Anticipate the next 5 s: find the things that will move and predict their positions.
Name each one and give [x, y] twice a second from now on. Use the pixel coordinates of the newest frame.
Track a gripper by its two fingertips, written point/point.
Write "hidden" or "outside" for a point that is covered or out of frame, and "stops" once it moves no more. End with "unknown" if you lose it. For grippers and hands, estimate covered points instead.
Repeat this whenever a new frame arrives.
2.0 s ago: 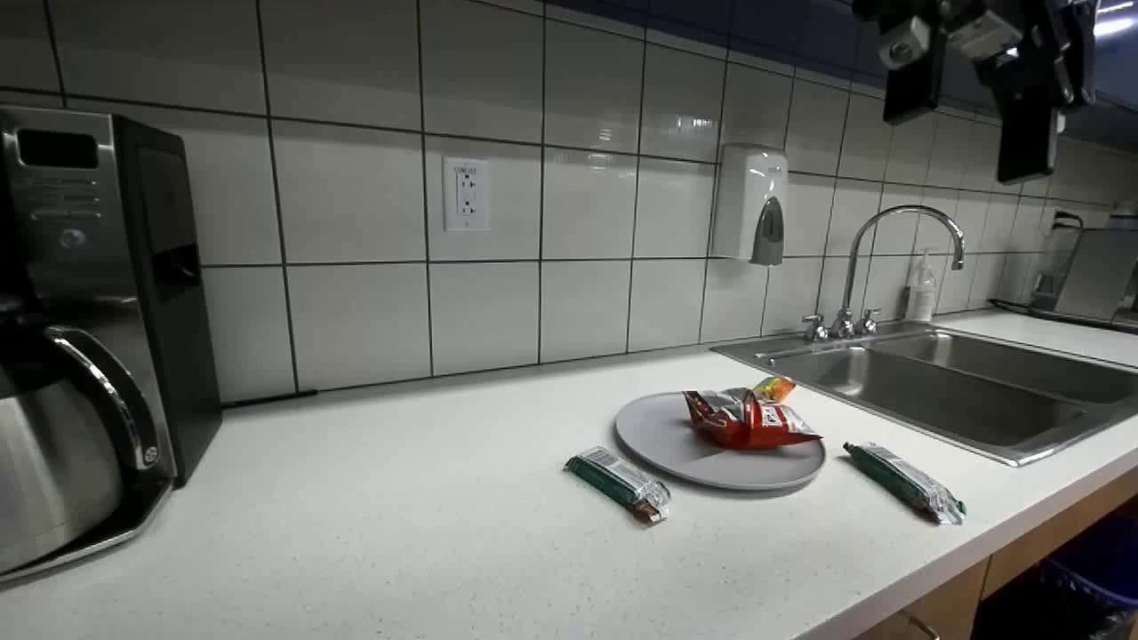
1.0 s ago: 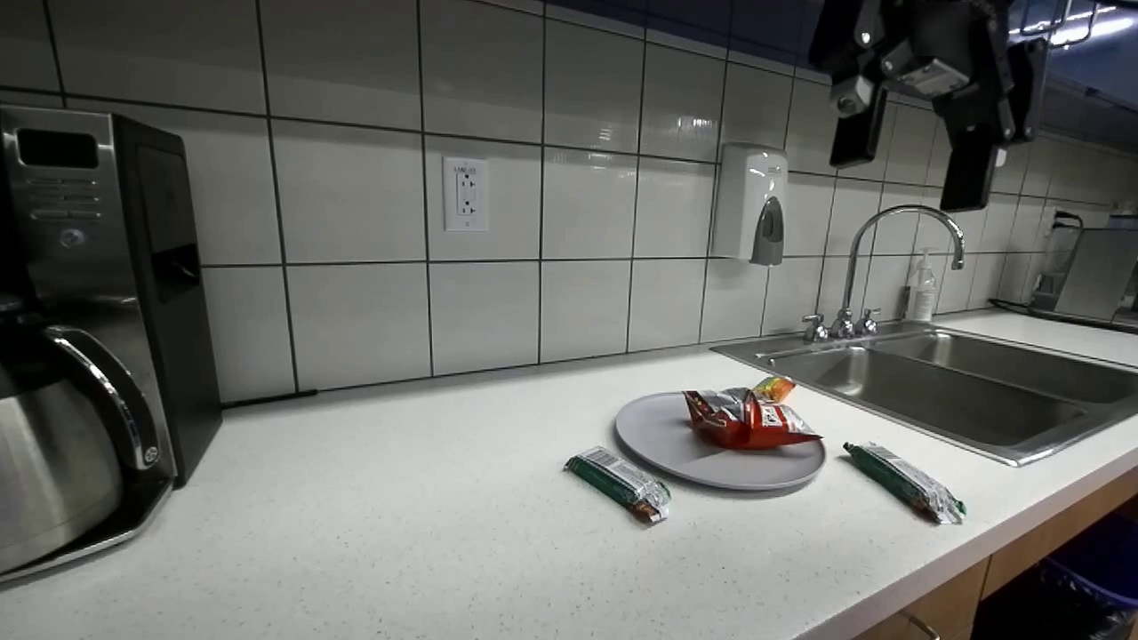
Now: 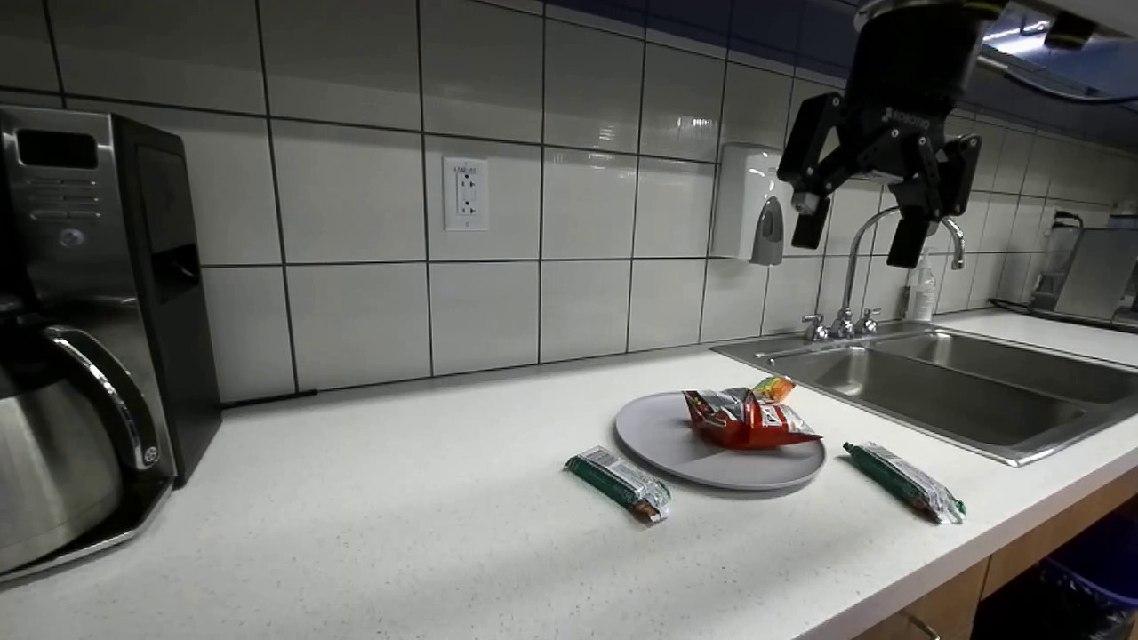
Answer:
red chip bag: [750, 420] [750, 420] [750, 420] [750, 420] [750, 420] [750, 420] [750, 420] [750, 420] [750, 421] [749, 410] [748, 394]
gripper: [894, 264]/[809, 249] [884, 290]/[806, 281] [866, 308]/[794, 301] [842, 328]/[773, 322] [824, 352]/[758, 349] [806, 368]/[743, 366] [792, 380]/[731, 379] [787, 388]/[727, 387] [770, 402]/[742, 402] [754, 403]/[754, 403] [745, 385]/[744, 385]

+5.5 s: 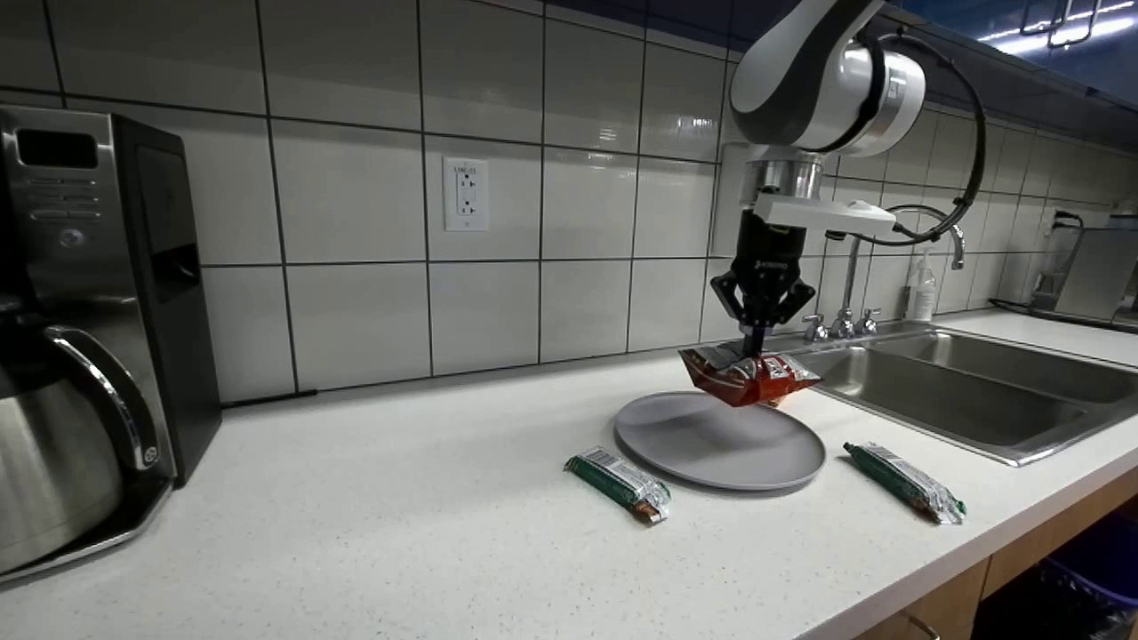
red chip bag: [747, 377] [784, 370] [832, 368] [884, 368] [926, 382] [940, 394] [930, 411] [925, 427] stops
gripper: [752, 355]/[752, 355] [787, 347]/[786, 347] [837, 345]/[836, 345] [887, 345]/[887, 345] [929, 360]/[929, 360] [944, 374]/[944, 374] [933, 390]/[933, 390] [931, 396]/[914, 395] [934, 374]/[876, 370] [939, 356]/[866, 351] [939, 357]/[866, 352]

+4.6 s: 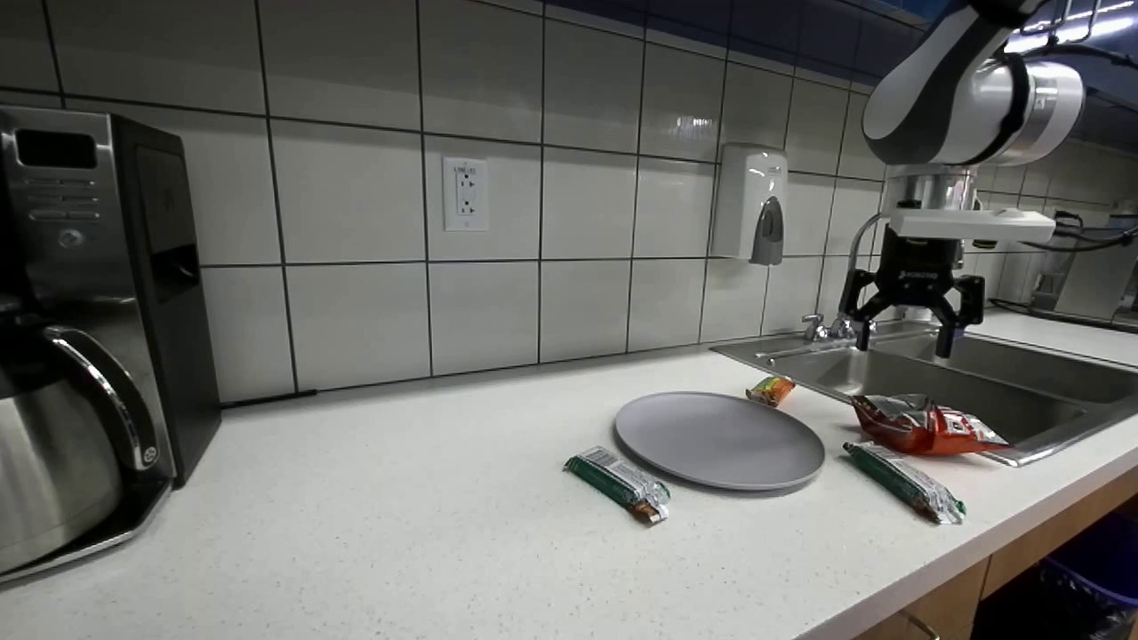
gripper: [939, 356]/[867, 351] [937, 360]/[864, 355] [904, 373]/[837, 368] [877, 381]/[811, 374] [847, 380]/[785, 371] [814, 384]/[758, 373] [798, 389]/[743, 378] [783, 397]/[749, 391] [779, 396]/[754, 391] [775, 389]/[750, 384] [772, 390]/[746, 386]

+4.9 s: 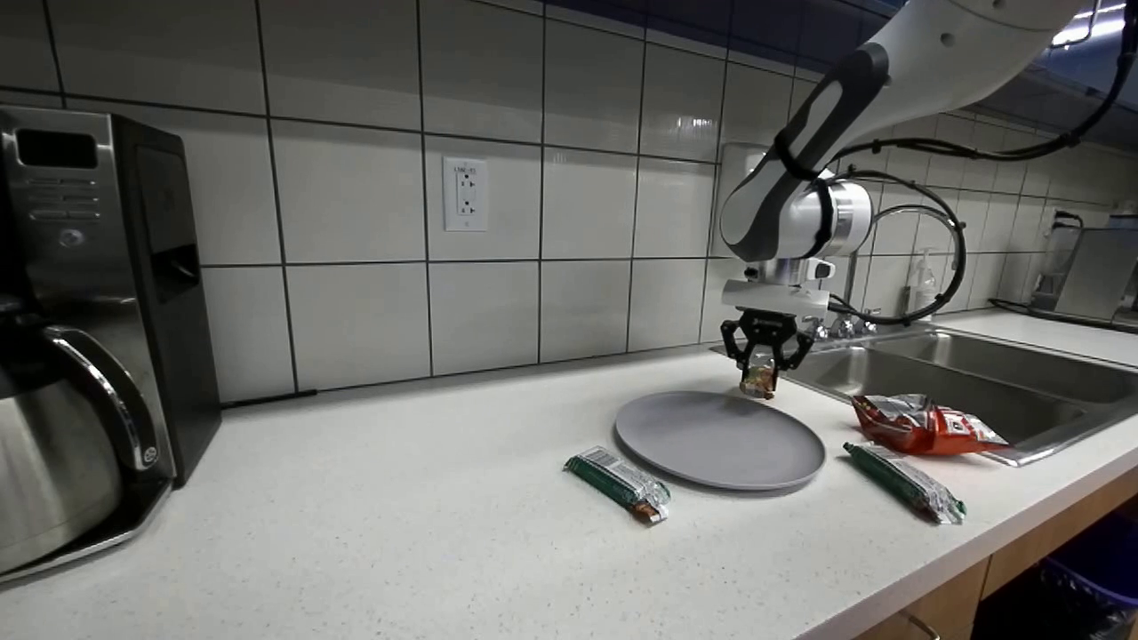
small orange and yellow snack packet: [759, 380] [759, 393] [760, 405] [762, 412] [757, 420] stops
gripper: [773, 388]/[747, 384] [769, 402]/[742, 399] [770, 409]/[742, 407] [772, 417]/[743, 416] [766, 422]/[737, 422] [783, 415]/[725, 415] [798, 401]/[737, 401] [825, 401]/[761, 403] [862, 421]/[796, 428] [890, 428]/[821, 436] [918, 432]/[845, 435]

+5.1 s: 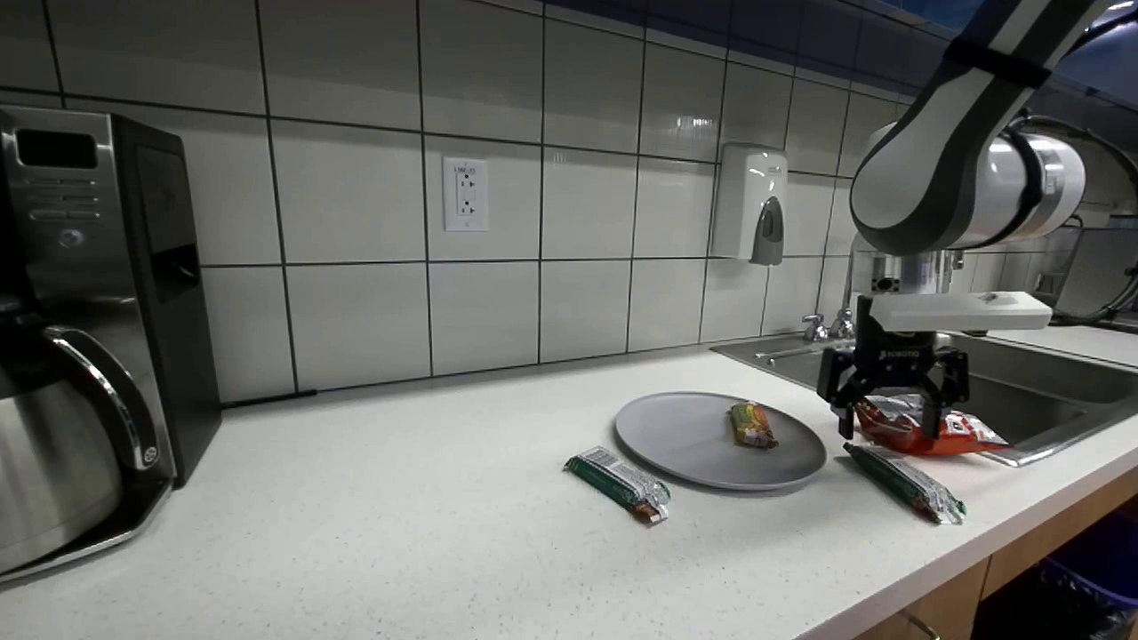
green and silver granola bar: [903, 482] [903, 482] [903, 482] [901, 478] [895, 468] [889, 458] [868, 435] [839, 407] [803, 388] [763, 378] [732, 375]
gripper: [925, 435]/[850, 437] [941, 448]/[863, 450] [946, 457]/[869, 460] [939, 473]/[872, 476] [909, 473]/[878, 475] [895, 457]/[865, 459] [871, 431]/[843, 433] [838, 401]/[812, 402] [802, 379]/[778, 381] [763, 373]/[740, 374] [734, 371]/[711, 371]

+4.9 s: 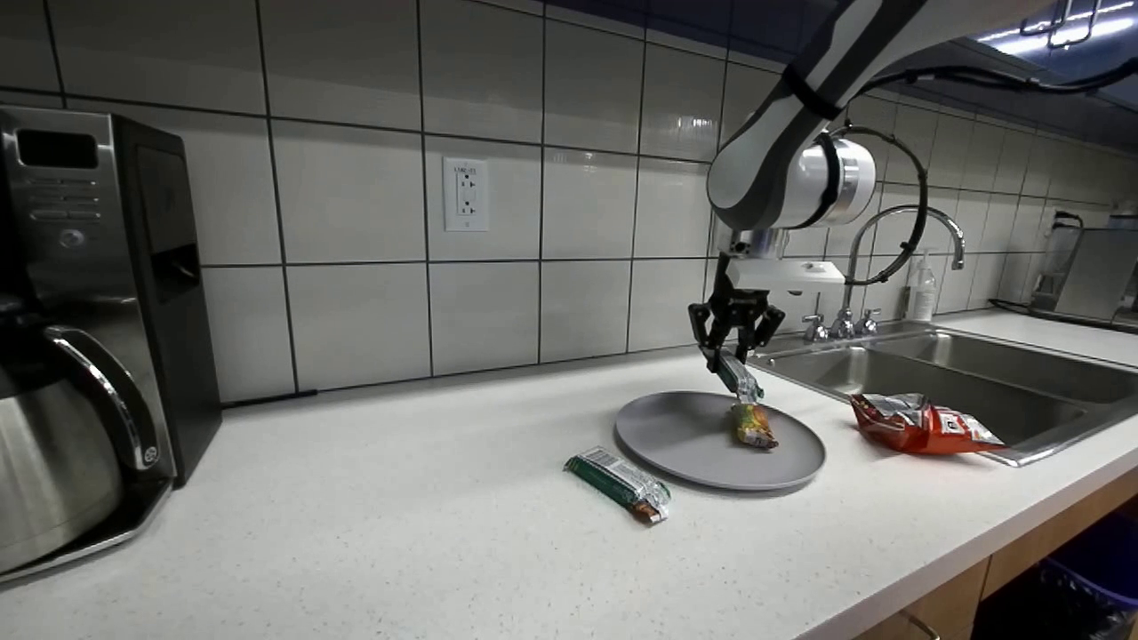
green and silver granola bar: [734, 375] [717, 379] [701, 386] [698, 395] [699, 406] [699, 414] stops
gripper: [736, 370]/[714, 371] [719, 374]/[697, 375] [702, 382]/[679, 383] [702, 392]/[678, 393] [705, 403]/[680, 404] [714, 397]/[670, 398] [720, 389]/[663, 390] [720, 388]/[663, 389] [720, 388]/[663, 389] [716, 384]/[660, 386] [690, 376]/[634, 380]

